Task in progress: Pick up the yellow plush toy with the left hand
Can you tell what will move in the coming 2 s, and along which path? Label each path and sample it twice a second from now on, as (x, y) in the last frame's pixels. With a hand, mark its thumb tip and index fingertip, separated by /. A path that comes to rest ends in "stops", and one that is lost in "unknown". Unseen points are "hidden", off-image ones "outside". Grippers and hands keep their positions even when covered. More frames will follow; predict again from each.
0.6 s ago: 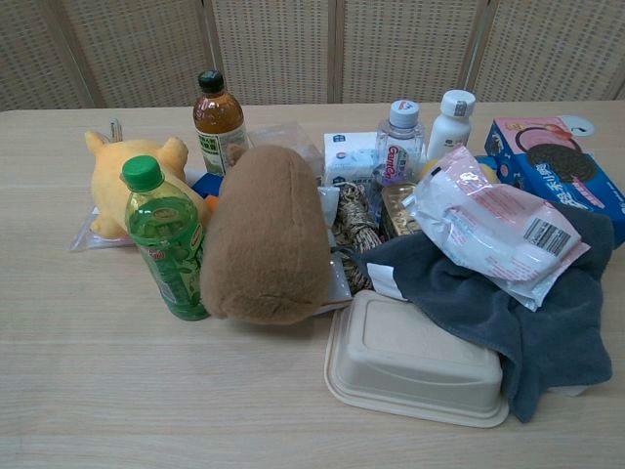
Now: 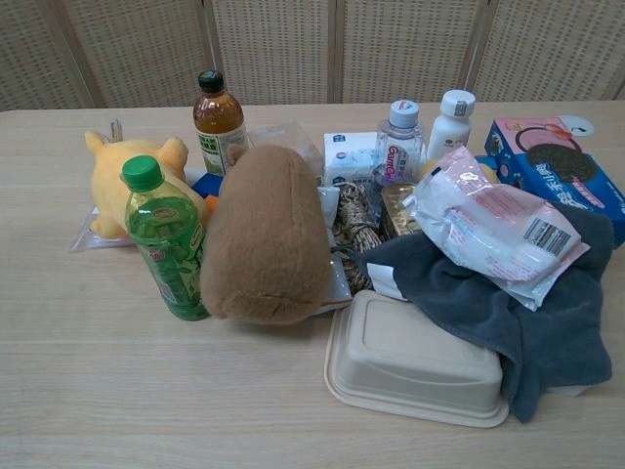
yellow plush toy: (144, 189) (144, 189) (146, 191) (125, 207) (99, 135)
clear plastic bag with pink contents: (117, 208) (117, 208) (117, 208) (102, 223) (98, 225)
left robot hand: outside (5, 206)/(64, 123) (109, 222)/(159, 145) (103, 223)/(138, 164) (71, 146)/(127, 118)

